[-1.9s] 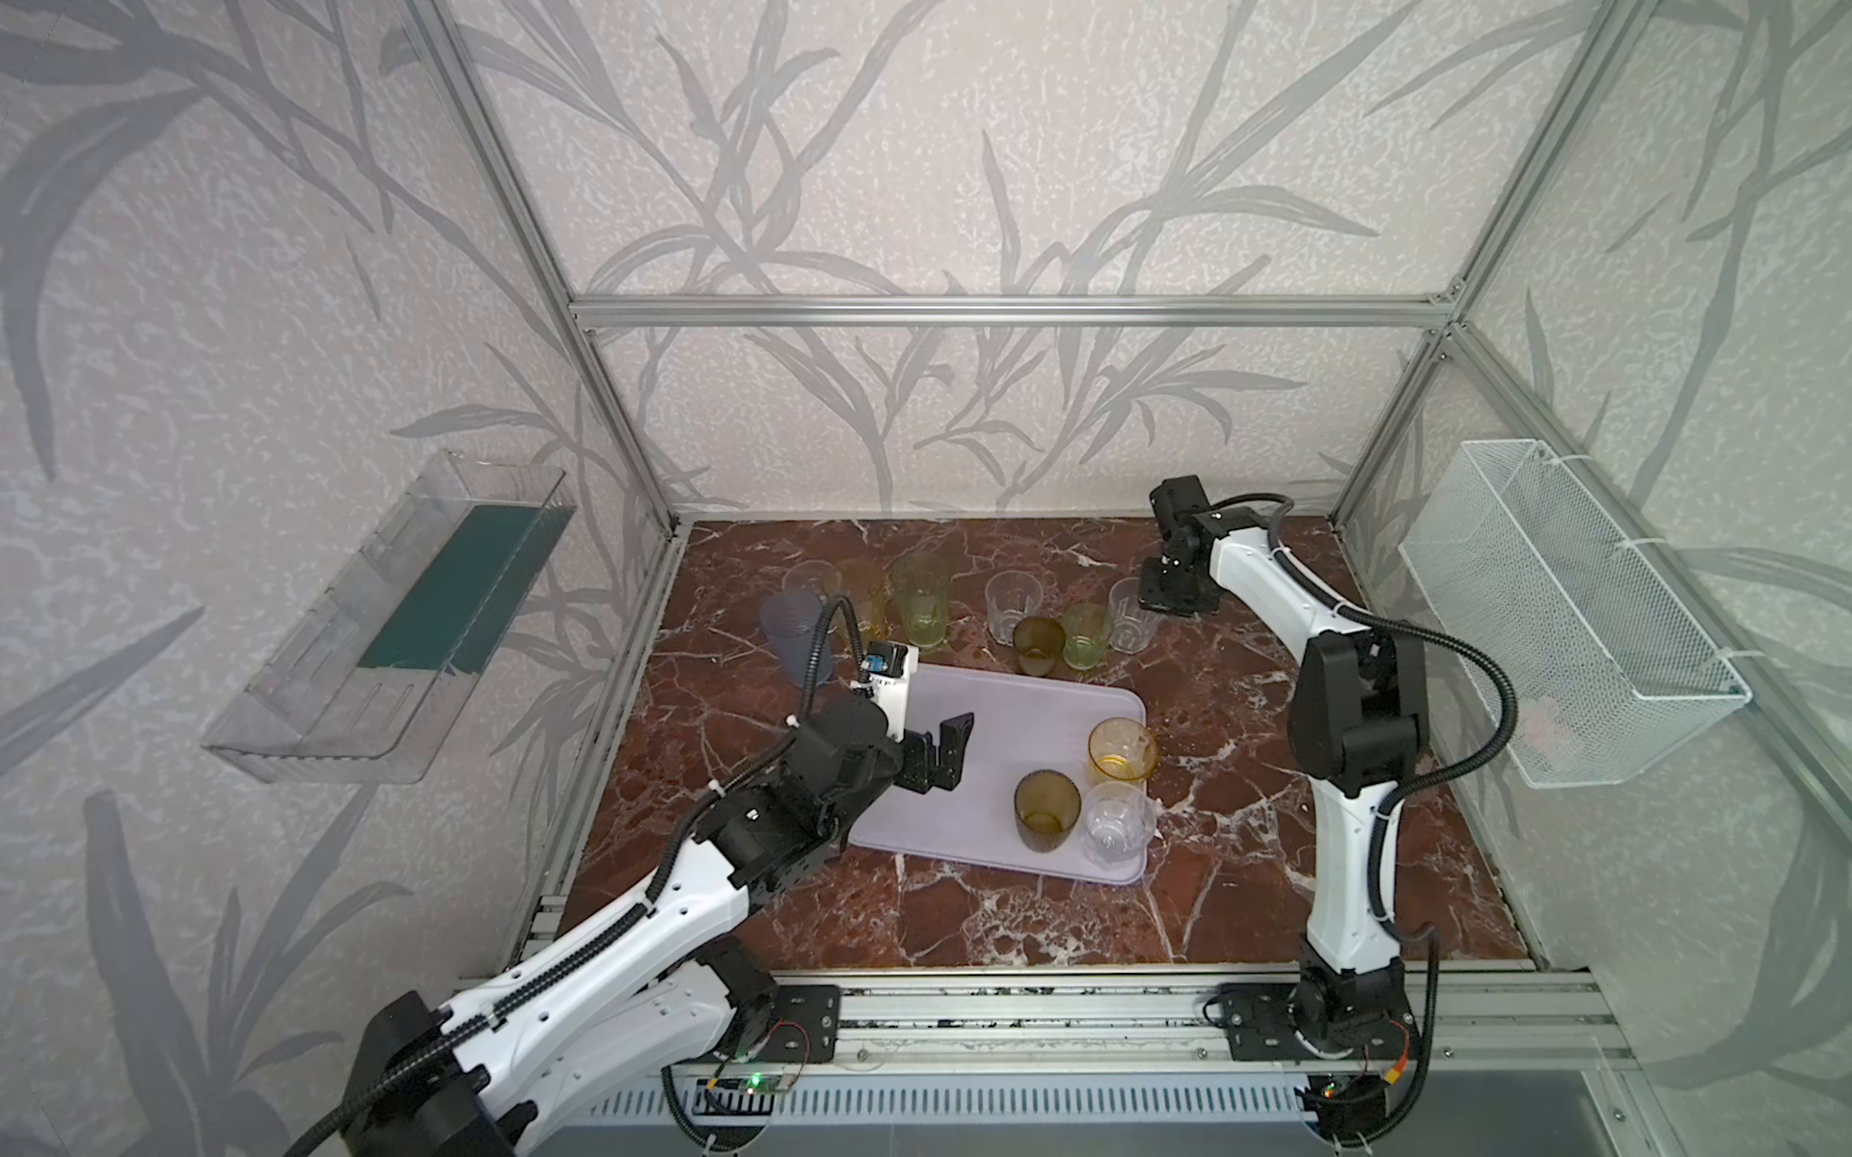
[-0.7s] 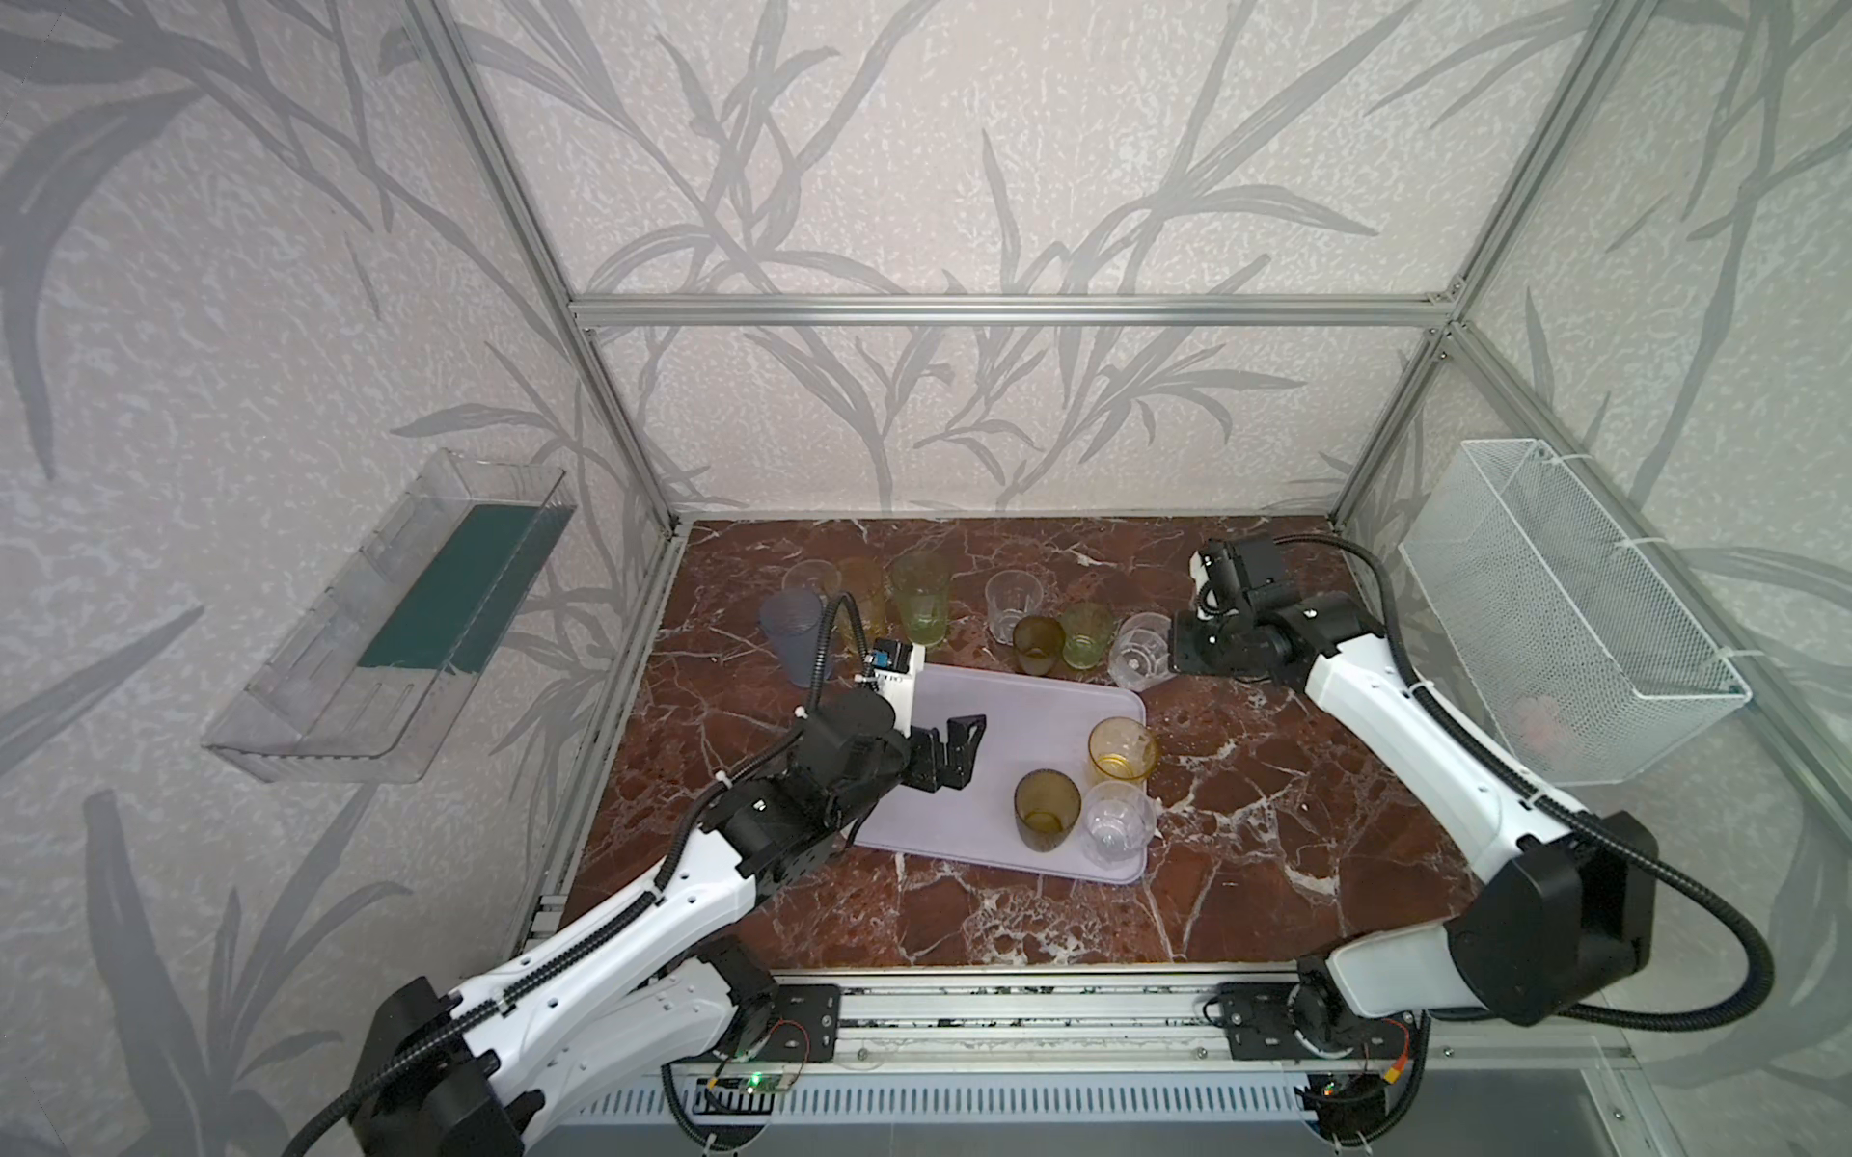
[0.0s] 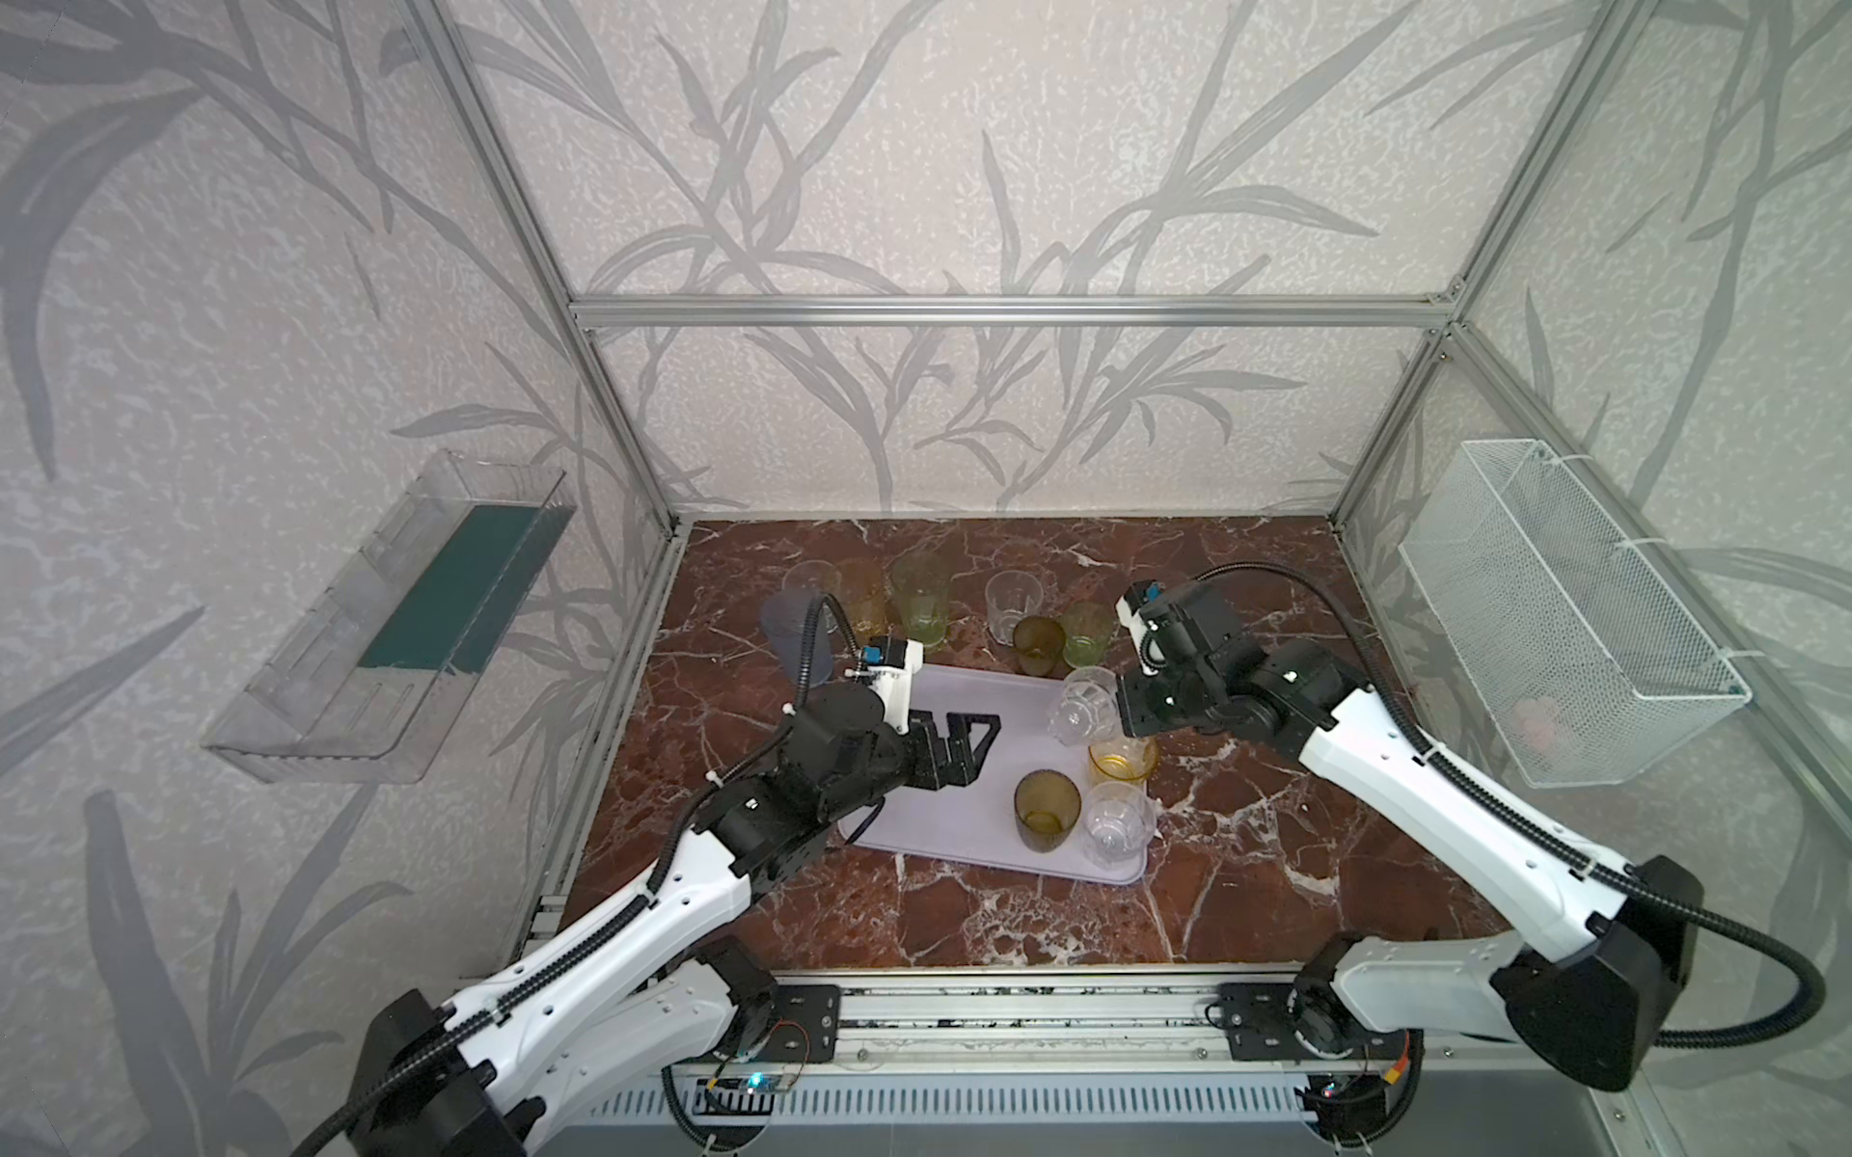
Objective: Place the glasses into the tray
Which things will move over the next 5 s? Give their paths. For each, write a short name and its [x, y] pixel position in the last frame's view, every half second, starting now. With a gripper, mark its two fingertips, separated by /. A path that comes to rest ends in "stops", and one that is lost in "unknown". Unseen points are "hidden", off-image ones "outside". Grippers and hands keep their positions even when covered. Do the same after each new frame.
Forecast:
clear faceted glass: [1085, 706] [1069, 726] [1058, 742] stops
robot's left gripper: [935, 718]/[997, 722] [931, 711]/[992, 711] [925, 708]/[987, 707] [923, 707]/[985, 705] [922, 707]/[984, 705] [910, 712]/[976, 709] [891, 689]/[963, 682] [888, 637]/[960, 629] [850, 596]/[920, 580] [836, 594]/[899, 571] [850, 602]/[908, 578]
robot's right gripper: [1121, 696]/[1127, 694] [1095, 715]/[1100, 713] [1088, 734]/[1093, 732] [1080, 742]/[1089, 740] [1055, 743]/[1094, 732] [1036, 710]/[1101, 696] [1054, 727]/[1117, 717] [1087, 730]/[1146, 723] [1107, 714]/[1163, 723] [1095, 635]/[1140, 644] [1096, 626]/[1125, 631]

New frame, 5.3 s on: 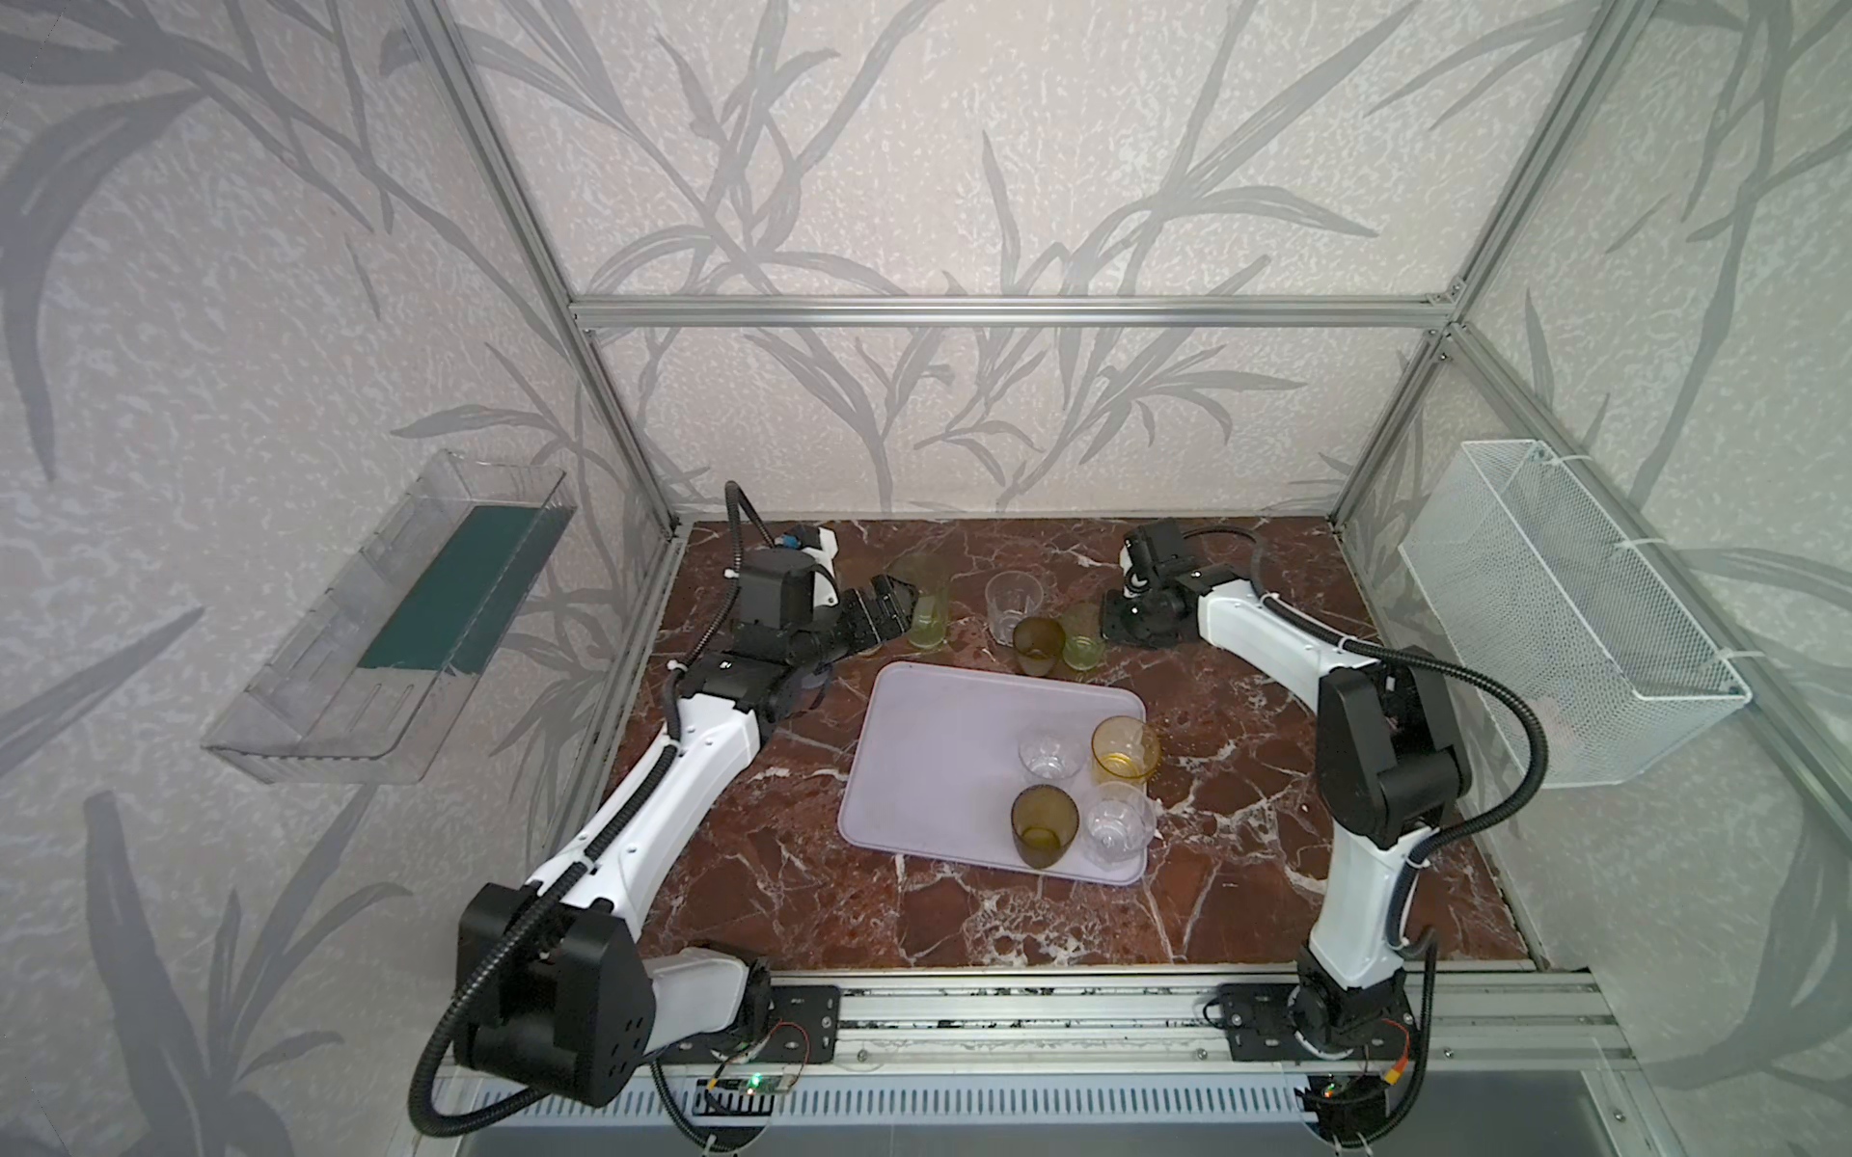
short green glass: [1085, 633] [1088, 636] [1108, 628] [1136, 652] [1159, 676] [1164, 699] [1167, 703] [1155, 691] [1142, 679] [1087, 684] [1047, 721]
robot's left gripper: [859, 615]/[915, 591] [862, 615]/[918, 591] [862, 615]/[917, 591] [859, 626]/[917, 602] [893, 654]/[959, 643] [903, 679]/[970, 673] [881, 699]/[951, 694] [841, 714]/[911, 710] [828, 691]/[896, 683] [824, 697]/[891, 686] [820, 713]/[884, 698]
robot's right gripper: [1101, 627]/[1120, 630] [1109, 630]/[1118, 631] [1133, 627]/[1138, 627] [1173, 646]/[1178, 647] [1189, 684]/[1195, 685] [1184, 703]/[1189, 704] [1198, 704]/[1203, 705] [1203, 684]/[1208, 684] [1187, 670]/[1192, 670] [1111, 669]/[1116, 666] [1064, 703]/[1068, 699]

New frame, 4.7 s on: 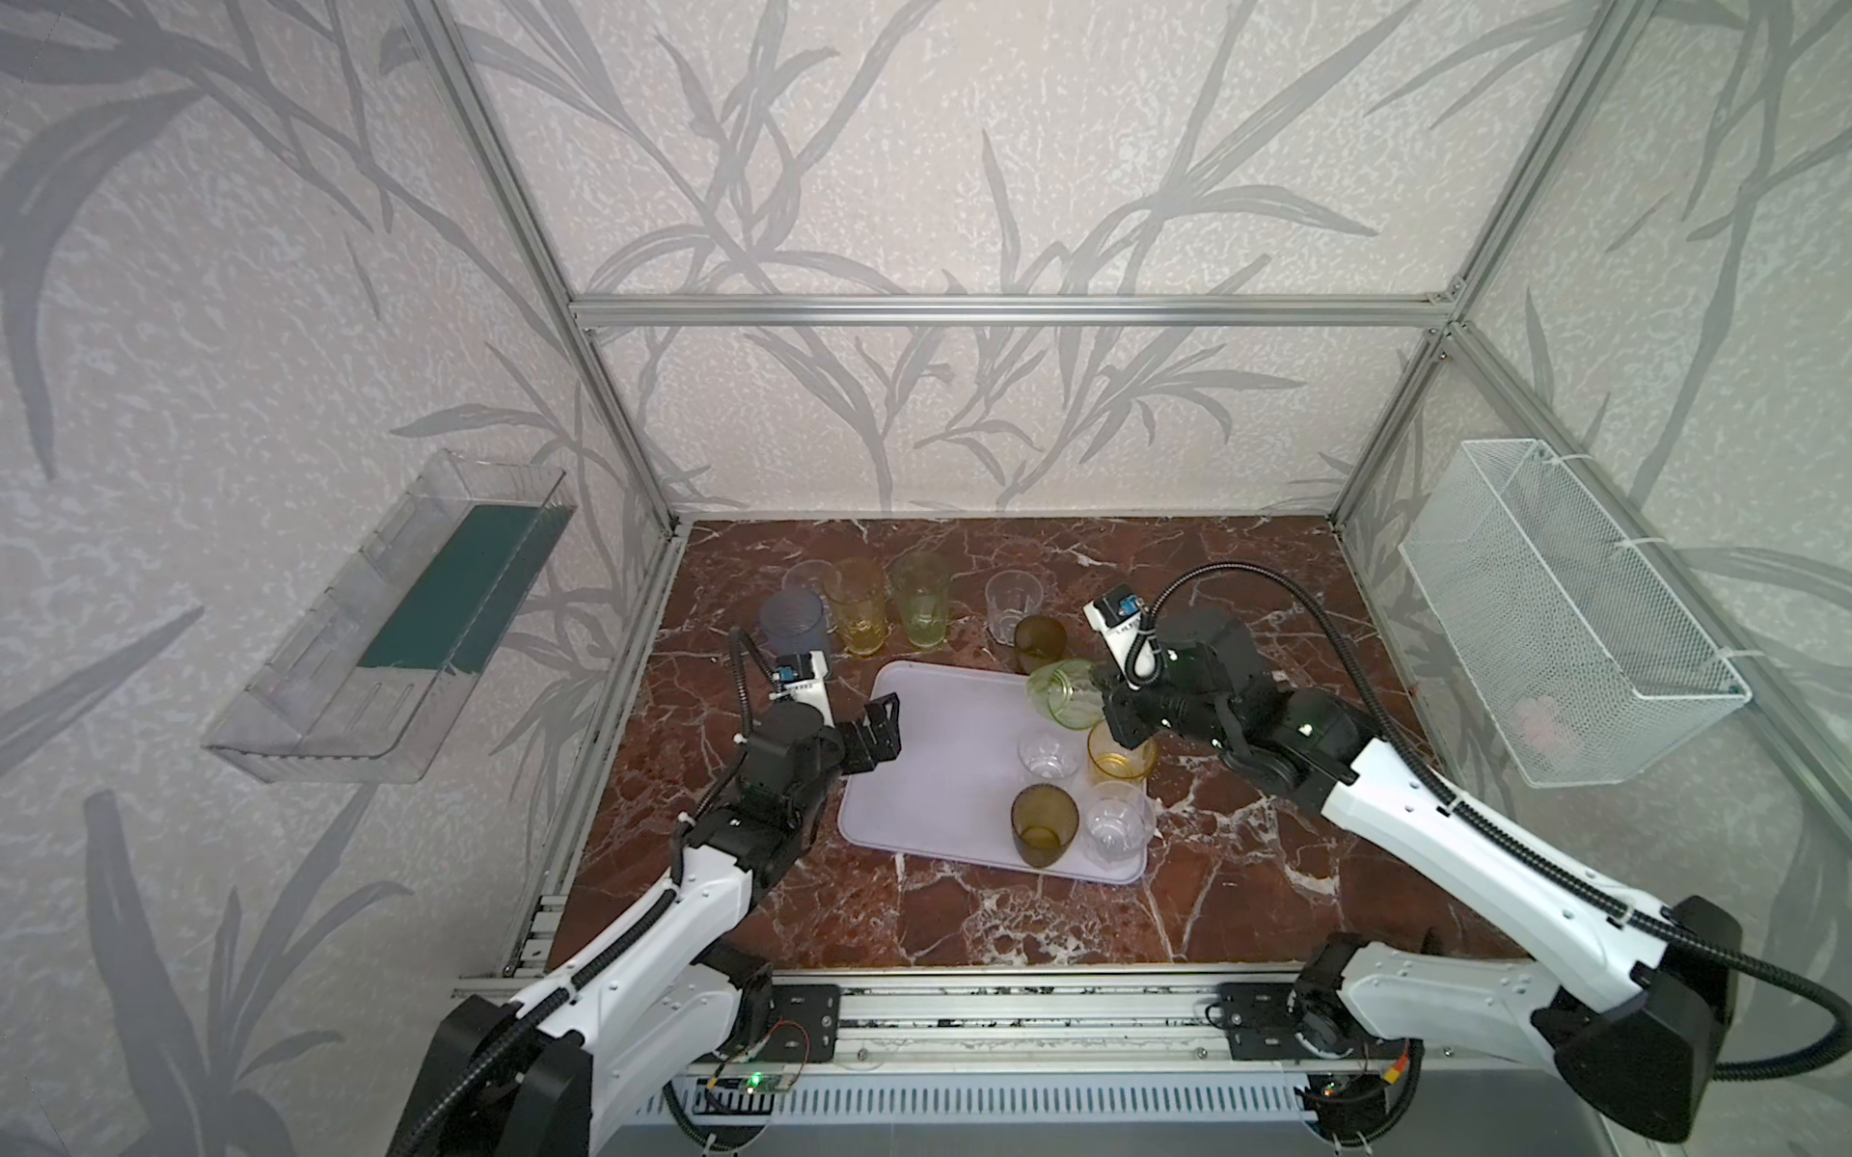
short green glass: [1068, 691] [1033, 740] [1029, 747] [1012, 752] [996, 752] [983, 752] [979, 754] stops
robot's right gripper: [1091, 676]/[1096, 672] [1049, 719]/[1053, 715] [1046, 729]/[1050, 725] [1026, 733]/[1031, 729] [1011, 735]/[1015, 731] [1001, 734]/[1006, 731] [996, 738]/[1000, 735] [995, 742]/[999, 739] [982, 755]/[1003, 740] [964, 754]/[1001, 729] [948, 719]/[1009, 683]

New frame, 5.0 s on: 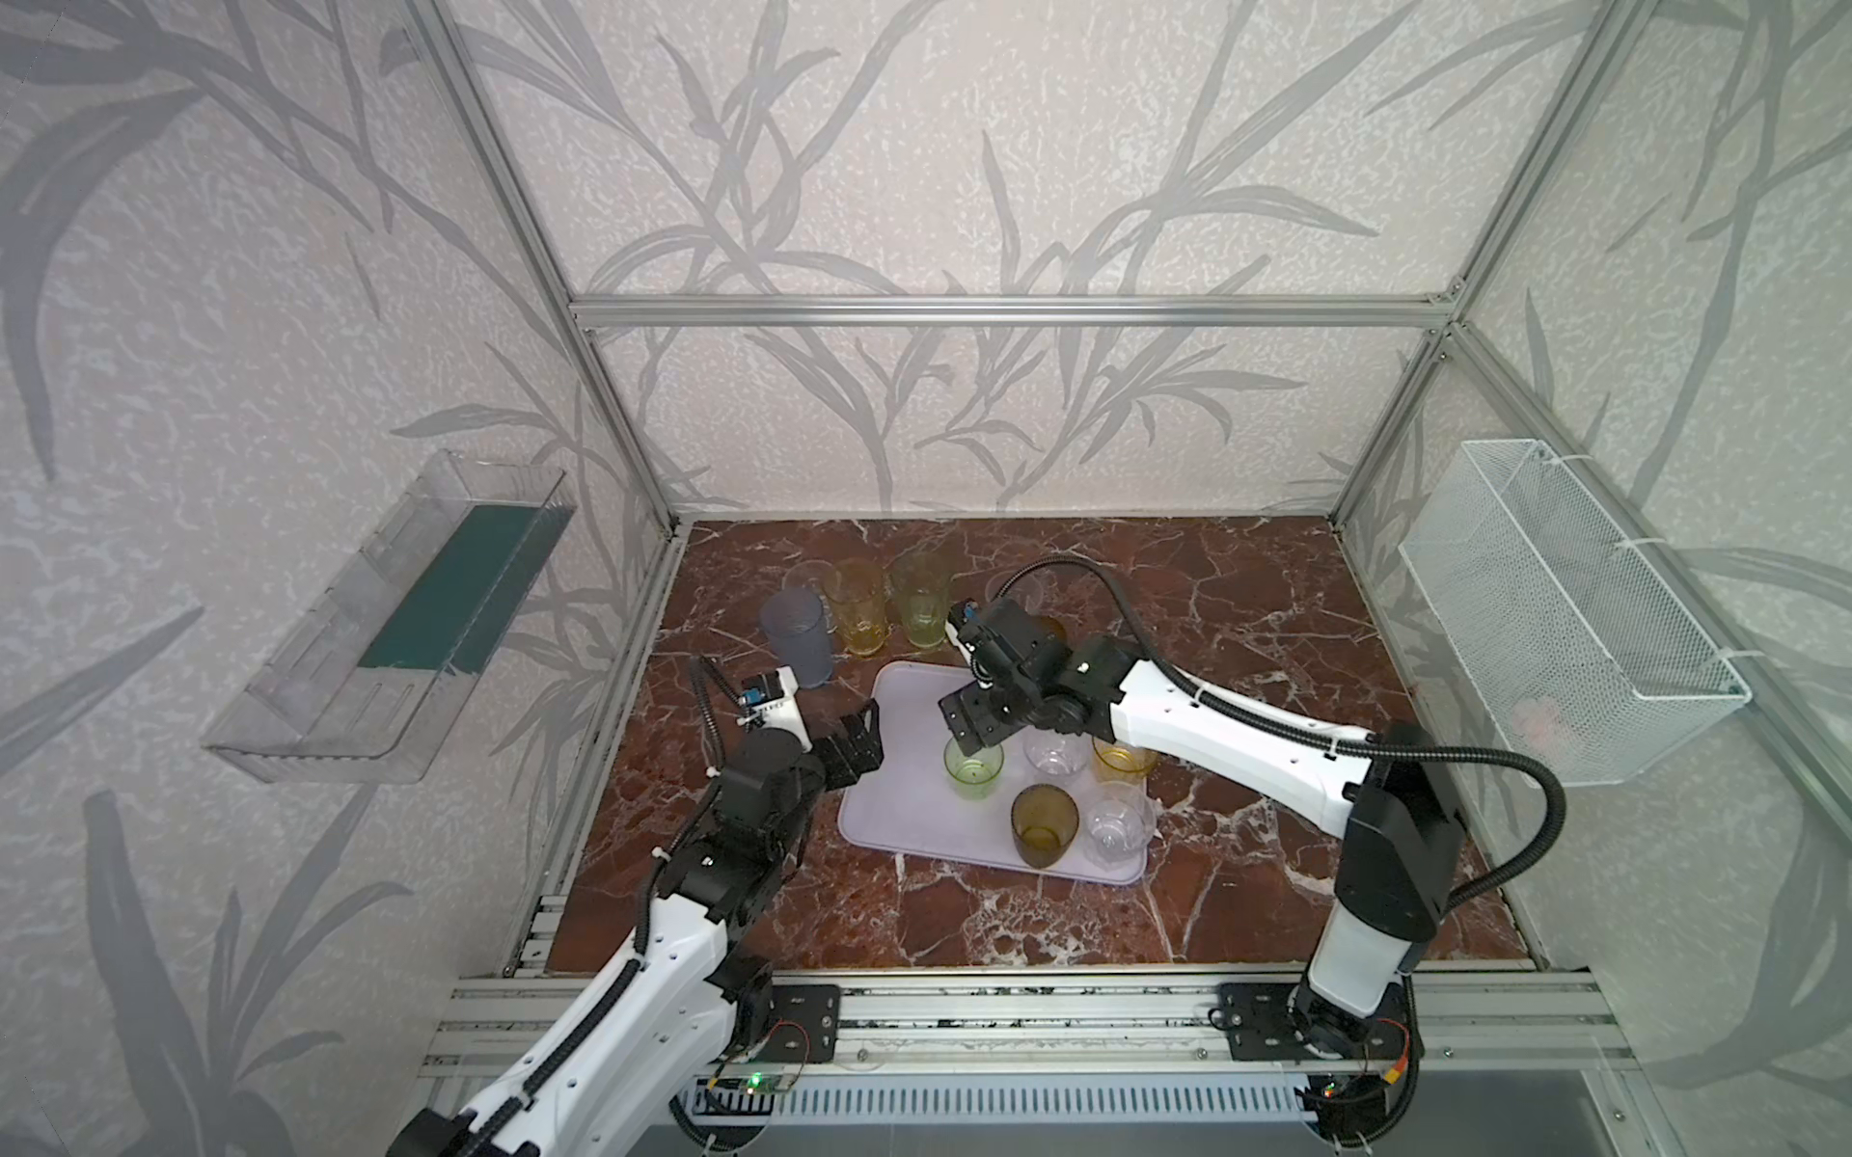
dark amber glass: [1036, 645] [1036, 645] [1036, 645] [1036, 645] [1036, 645] [1036, 645] [1036, 645] [1040, 645] [1057, 638] [1090, 642] [1114, 671]
robot's left gripper: [810, 724]/[874, 705] [834, 721]/[895, 702] [853, 720]/[913, 703] [863, 705]/[923, 692] [851, 707]/[913, 695] [851, 707]/[912, 695] [850, 707]/[912, 695] [850, 707]/[911, 695] [849, 708]/[911, 696] [853, 712]/[913, 697] [870, 716]/[929, 699]
robot's right gripper: [948, 719]/[1009, 683] [1004, 699]/[1071, 671] [1033, 652]/[1099, 646] [1034, 640]/[1097, 640] [1041, 645]/[1083, 645] [1045, 650]/[1070, 650] [1052, 643]/[1067, 644] [1063, 640]/[1067, 640] [1085, 642]/[1089, 643] [1119, 645]/[1123, 645] [1147, 675]/[1151, 675]

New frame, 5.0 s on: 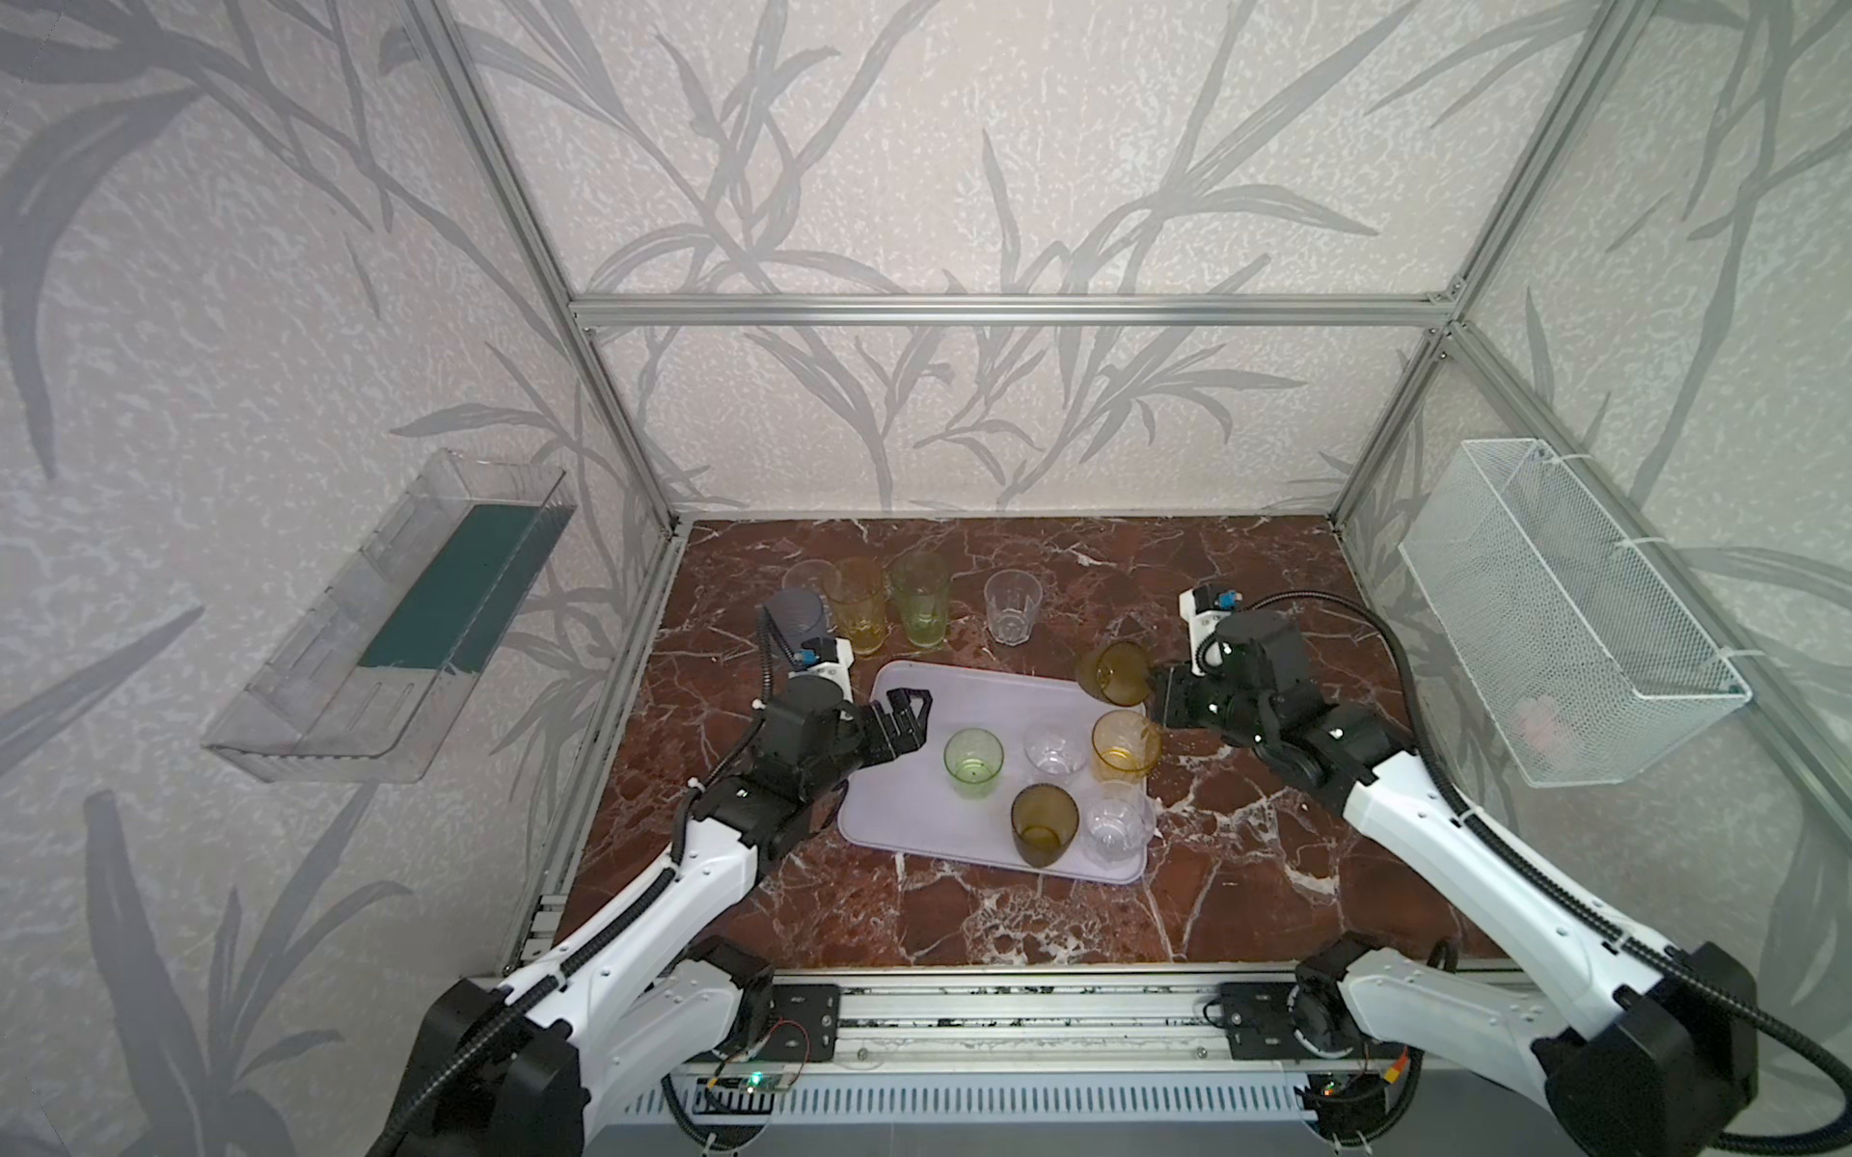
dark amber glass: [1114, 671] [1102, 712] [1071, 758] [1037, 796] [1004, 814] [989, 818] [974, 817] stops
robot's left gripper: [870, 716]/[929, 699] [866, 718]/[928, 700] [864, 707]/[929, 690] [855, 721]/[920, 703] [845, 718]/[911, 700] [842, 734]/[908, 716] stops
robot's right gripper: [1147, 675]/[1151, 675] [1137, 710]/[1141, 710] [1101, 747]/[1105, 746] [1064, 777]/[1068, 774] [1030, 796]/[1034, 793] [1012, 799]/[1015, 796] [993, 797]/[996, 794] [984, 788]/[988, 784] [992, 792]/[996, 789] [978, 801]/[1006, 777] [957, 773]/[1022, 722]

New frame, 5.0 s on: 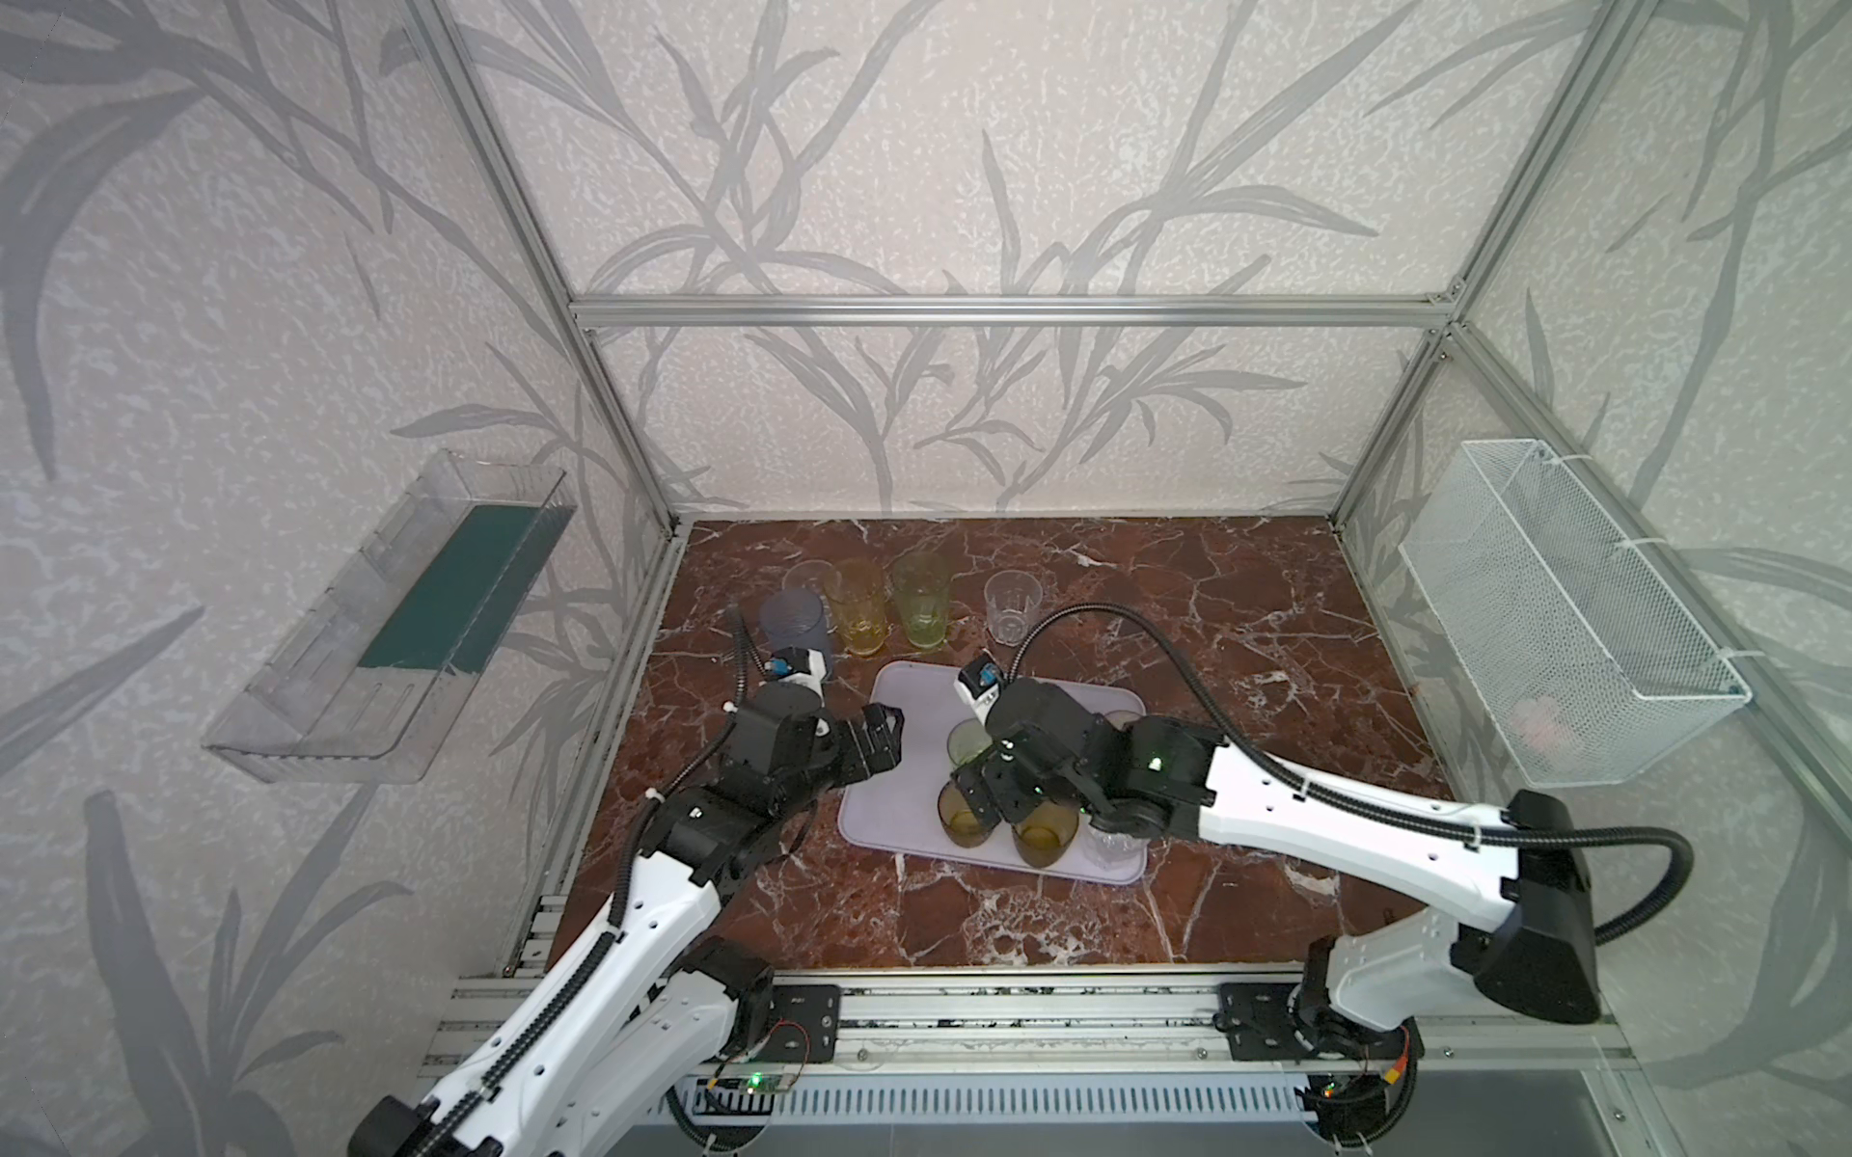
robot's left gripper: [833, 736]/[900, 716] [873, 688]/[940, 671] [938, 640]/[1006, 633] [979, 611]/[1043, 610] [1004, 578]/[1063, 584] [1007, 573]/[1062, 582] [1020, 578]/[1062, 586] [1029, 590]/[1054, 596] [1033, 604]/[1046, 608] stops
robot's right gripper: [955, 776]/[1019, 726] [1050, 749]/[1116, 715] [1095, 766]/[1156, 743] [1119, 781]/[1174, 768] [1125, 795]/[1177, 788] stops

